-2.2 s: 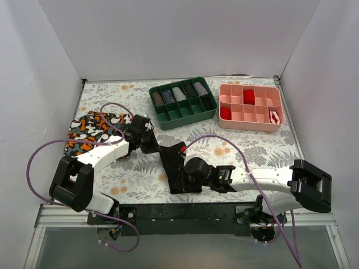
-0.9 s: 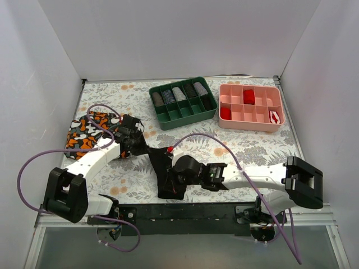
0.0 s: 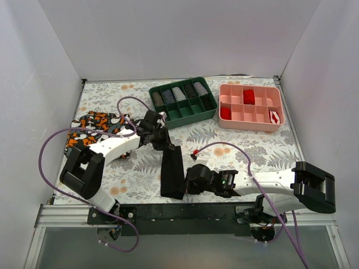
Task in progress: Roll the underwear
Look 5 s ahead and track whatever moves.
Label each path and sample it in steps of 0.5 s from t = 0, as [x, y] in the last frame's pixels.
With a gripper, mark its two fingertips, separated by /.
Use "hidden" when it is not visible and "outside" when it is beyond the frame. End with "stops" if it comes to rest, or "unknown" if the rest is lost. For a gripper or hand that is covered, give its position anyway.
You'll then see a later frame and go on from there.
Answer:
robot's left gripper: [172, 149]/[173, 149] [175, 150]/[178, 149] [173, 146]/[183, 145] [164, 141]/[175, 139] [156, 155]/[167, 152] [156, 157]/[166, 154] [155, 160]/[165, 157] [152, 158]/[163, 155] [151, 158]/[162, 155] stops
robot's right gripper: [180, 189]/[180, 189] [182, 189]/[182, 189] [182, 188]/[187, 188] [190, 172]/[190, 172] [181, 181]/[181, 181] [182, 186]/[182, 186] [182, 188]/[182, 188] [179, 167]/[179, 167] [178, 152]/[178, 152] [178, 158]/[178, 158] [176, 155]/[176, 155]

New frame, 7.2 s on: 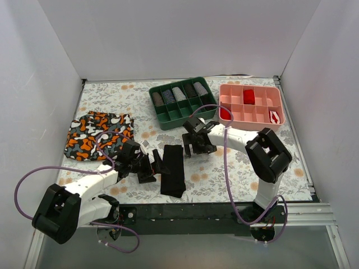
black underwear: [173, 171] [174, 170] [174, 169] [175, 168] [175, 167] [175, 166] stops
robot's left gripper: [156, 179]/[170, 172] [163, 183]/[175, 174] [172, 182]/[186, 175] [188, 175]/[201, 170] [177, 154]/[192, 152] [176, 134]/[190, 131] [178, 140]/[192, 138] [174, 149]/[188, 148] [168, 154]/[184, 152] [164, 165]/[179, 161] [161, 165]/[177, 161]
robot's right gripper: [190, 156]/[207, 153] [183, 152]/[199, 149] [174, 148]/[190, 143] [203, 129]/[221, 129] [203, 157]/[220, 157] [175, 190]/[191, 186] [171, 190]/[187, 186] [179, 188]/[195, 184] [189, 181]/[205, 180] [193, 174]/[210, 174] [194, 167]/[210, 170]

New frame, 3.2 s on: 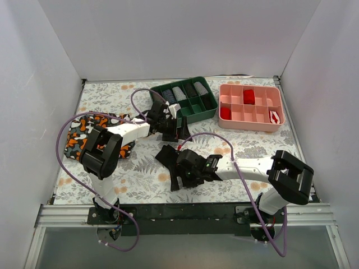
robot's left gripper: [178, 141]/[192, 140] [172, 151]/[186, 150] [166, 159]/[182, 157] [163, 167]/[179, 163] [160, 160]/[177, 157] [164, 162]/[180, 160] [162, 172]/[177, 169] [166, 176]/[181, 170] [168, 174]/[183, 166] [166, 173]/[180, 168] [169, 175]/[176, 171]
robot's right gripper: [172, 189]/[188, 185] [183, 185]/[200, 183] [191, 177]/[208, 177] [193, 171]/[209, 173] [196, 169]/[212, 173] [191, 175]/[207, 178] [189, 165]/[204, 169] [179, 153]/[194, 156] [182, 138]/[198, 141] [190, 148]/[205, 149] [197, 161]/[212, 161]

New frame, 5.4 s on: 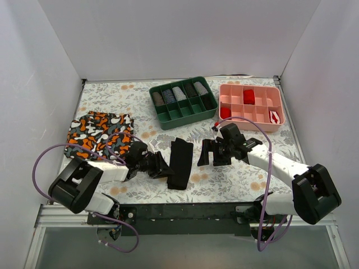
black underwear: [180, 164] [179, 162] [178, 160] [178, 158] stops
robot's left gripper: [171, 174]/[174, 173] [173, 173]/[177, 170] [174, 172]/[180, 168] [173, 170]/[174, 169] [167, 164]/[168, 164] [168, 166]/[169, 165] [169, 166]/[170, 165] [169, 166]/[170, 165] [167, 165]/[168, 165] [164, 166]/[166, 166] [162, 167]/[164, 166]
robot's right gripper: [198, 164]/[213, 164] [200, 167]/[214, 167] [200, 168]/[215, 168] [199, 172]/[210, 166] [190, 183]/[197, 172] [183, 185]/[188, 173] [179, 181]/[183, 169] [178, 179]/[180, 173] [173, 178]/[173, 178] [169, 181]/[169, 180] [168, 184]/[172, 172]

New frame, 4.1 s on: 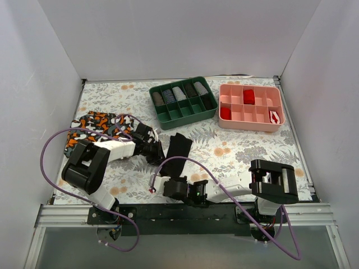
robot's left gripper: [167, 165]/[168, 165] [163, 166]/[165, 166] [162, 167]/[164, 167] [162, 167]/[164, 167] [162, 167]/[164, 167] [162, 167]/[164, 167] [162, 167]/[164, 167] [153, 165]/[163, 161] [149, 167]/[159, 163] [151, 168]/[160, 163] [152, 170]/[161, 166]
robot's right gripper: [171, 178]/[172, 178] [169, 181]/[169, 180] [168, 183]/[172, 171] [170, 186]/[173, 173] [172, 189]/[173, 176] [169, 183]/[171, 176] [169, 181]/[169, 180] [168, 181]/[168, 180] [168, 181]/[168, 180] [172, 176]/[172, 176] [173, 175]/[173, 175]

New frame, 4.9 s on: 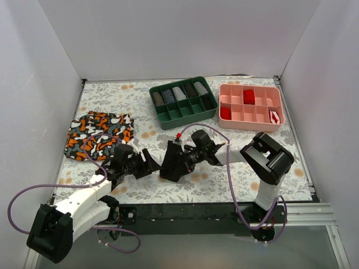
robot's left gripper: [152, 171]/[161, 167] [154, 171]/[162, 167] [154, 172]/[163, 169] [157, 166]/[165, 164] [159, 166]/[165, 163] [162, 164]/[168, 161] [163, 163]/[169, 161] [163, 163]/[170, 161] [160, 163]/[169, 160] [162, 160]/[170, 158] [163, 158]/[171, 157]
robot's right gripper: [173, 176]/[173, 176] [172, 172]/[173, 172] [173, 165]/[174, 165] [174, 166]/[174, 165] [174, 165]/[175, 164] [180, 165]/[183, 163] [182, 159]/[183, 158] [178, 163]/[179, 163] stops

